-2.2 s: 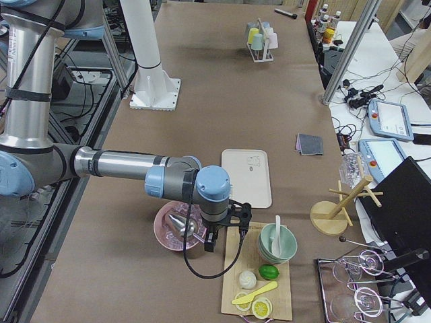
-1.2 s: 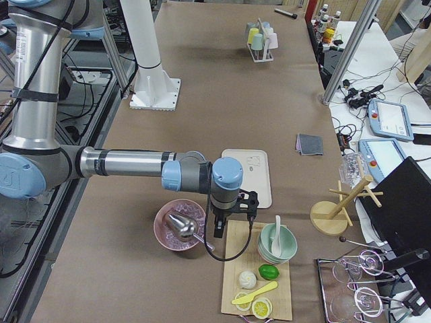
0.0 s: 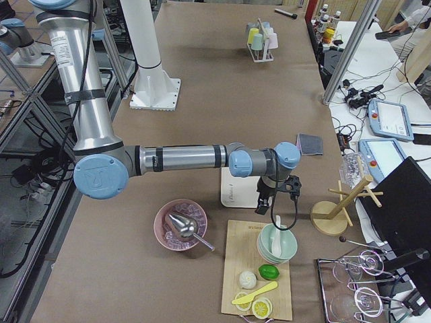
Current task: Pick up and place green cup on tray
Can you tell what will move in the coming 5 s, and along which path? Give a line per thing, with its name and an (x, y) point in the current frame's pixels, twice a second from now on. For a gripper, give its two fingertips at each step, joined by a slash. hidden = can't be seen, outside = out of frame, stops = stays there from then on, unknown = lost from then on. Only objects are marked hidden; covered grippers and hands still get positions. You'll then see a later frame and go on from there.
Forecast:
cream rectangular tray: (246, 178) (246, 178) (246, 178) (246, 178) (246, 178) (246, 179) (246, 179) (249, 177) (252, 175) (256, 162) (260, 139)
robot's left gripper: outside/(239, 1) outside/(239, 0) outside/(241, 0) outside (258, 0)/(254, 6) (263, 15)/(252, 21) (256, 33)/(242, 40) (256, 37)/(243, 40) (253, 41)/(243, 41) (251, 43)/(242, 41) (251, 38)/(244, 35)
robot's right gripper: (259, 193)/(258, 212) (255, 190)/(254, 208) (246, 195)/(245, 211) (240, 202)/(240, 215) (237, 204)/(237, 215) (236, 206)/(236, 214) (236, 209)/(236, 211) (239, 205)/(239, 206) (243, 202)/(243, 203) (246, 193)/(246, 194) (251, 174)/(251, 175)

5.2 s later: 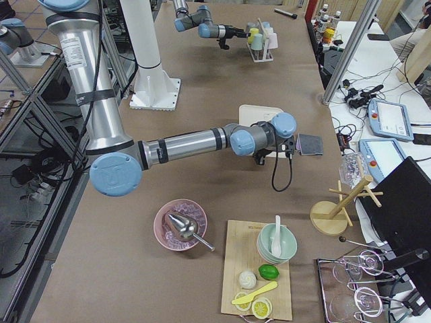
cream rectangular tray: (262, 131) (259, 108) (256, 88) (249, 87) (242, 85) (236, 90) stops
green cup: (257, 42) (257, 42) (257, 42) (257, 42) (257, 42) (257, 42) (257, 41) (258, 40) (258, 37) (260, 34) (261, 30)
robot's left gripper: (251, 37)/(244, 33) (251, 41)/(244, 37) (252, 47)/(245, 43) (253, 50)/(247, 45) (257, 47)/(250, 43) (259, 48)/(252, 44) (261, 48)/(255, 44) (263, 46)/(256, 42) (264, 44)/(259, 41) (267, 31)/(262, 29) (268, 20)/(263, 20)
robot's right gripper: (255, 158)/(255, 159) (255, 124)/(255, 124) (246, 104)/(246, 104) (238, 99)/(238, 99) (231, 101)/(231, 102) (229, 103)/(229, 105) (239, 99)/(238, 110) (247, 116)/(249, 131) (235, 146)/(240, 164) (230, 176)/(232, 196) (225, 192)/(222, 214)

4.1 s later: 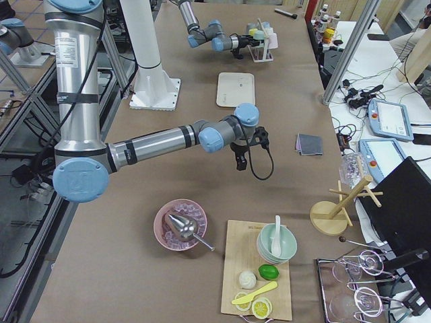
green cup: (259, 37) (260, 33) (261, 29) (260, 31) (255, 49) (248, 63) (242, 71) (239, 75) (238, 78) (239, 80) (239, 82)
robot's left gripper: (264, 43)/(259, 39) (267, 28)/(262, 26) (268, 20)/(263, 22) (267, 34)/(261, 42) (261, 57)/(253, 66) (252, 73)/(243, 79) (245, 79)/(236, 82) (244, 81)/(235, 84) (244, 85)/(235, 88) (244, 87)/(236, 90) (245, 88)/(236, 91)
robot's right gripper: (234, 153)/(239, 171) (228, 180)/(230, 201) (224, 194)/(221, 217) (223, 202)/(217, 226) (222, 208)/(215, 232) (222, 210)/(215, 234) (220, 212)/(213, 236) stops

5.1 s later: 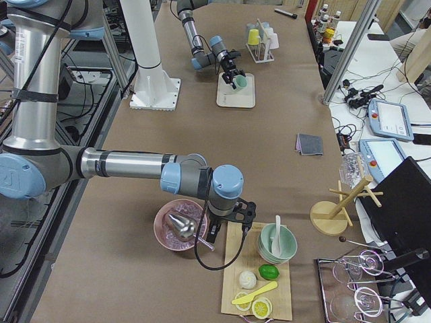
robot's left gripper: (245, 88)/(236, 91) (246, 87)/(234, 90) (245, 81)/(233, 84) (247, 70)/(236, 74) (270, 48)/(261, 56) (295, 4)/(293, 16) outside outside/(262, 0) (248, 1)/(250, 6) stops

